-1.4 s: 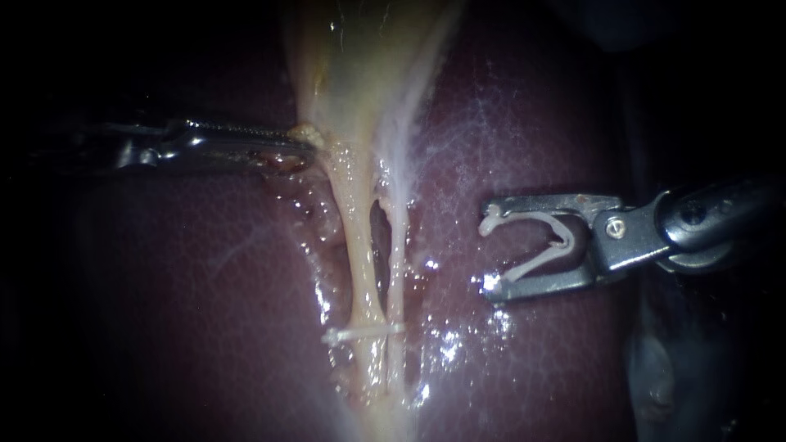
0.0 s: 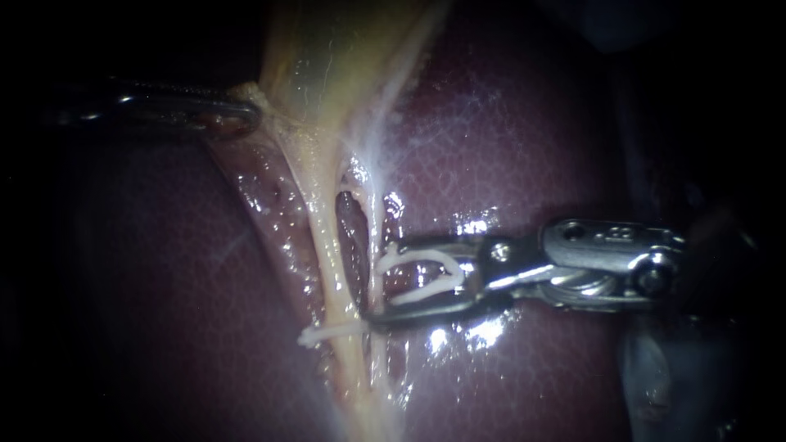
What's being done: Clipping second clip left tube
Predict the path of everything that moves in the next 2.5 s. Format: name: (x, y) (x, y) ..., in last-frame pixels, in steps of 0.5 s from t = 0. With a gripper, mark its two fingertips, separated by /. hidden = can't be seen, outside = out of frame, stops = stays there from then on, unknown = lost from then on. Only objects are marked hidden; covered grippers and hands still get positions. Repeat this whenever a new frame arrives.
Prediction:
white surgical clip: (420, 275) (394, 282) (375, 290) (360, 297) (347, 302) (336, 307)
right gripper: (383, 248)/(368, 318) (358, 259)/(344, 323) (340, 270)/(326, 334) (321, 284)/(310, 334) (302, 298)/(296, 331) (286, 309)/(285, 329)

